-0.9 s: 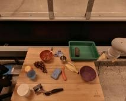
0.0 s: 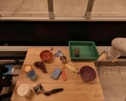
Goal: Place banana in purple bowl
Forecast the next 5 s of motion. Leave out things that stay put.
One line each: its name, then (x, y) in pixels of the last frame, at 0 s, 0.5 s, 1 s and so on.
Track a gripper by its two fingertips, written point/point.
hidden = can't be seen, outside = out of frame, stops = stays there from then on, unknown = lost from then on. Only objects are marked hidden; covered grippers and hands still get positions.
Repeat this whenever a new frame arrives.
yellow banana: (72, 68) (72, 68) (72, 68) (72, 68) (72, 68) (72, 68) (72, 68) (72, 68) (72, 67) (73, 64) (78, 62)
robot's right gripper: (100, 60)/(113, 61) (100, 60)/(113, 61) (101, 60)/(113, 61) (90, 59)/(102, 58) (76, 62)/(86, 59) (72, 65)/(81, 60) (71, 67)/(80, 63) (70, 69)/(79, 65) (71, 70)/(76, 68) (75, 65)/(75, 65) (80, 61)/(81, 61)

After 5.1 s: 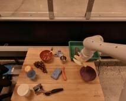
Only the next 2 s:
yellow banana: (79, 61) (84, 66) (89, 70) (86, 71) (86, 72)
robot's right gripper: (82, 62)/(83, 62) (93, 66)/(95, 66) (89, 70)/(98, 70) (83, 71)/(95, 72) (84, 70)/(96, 70)

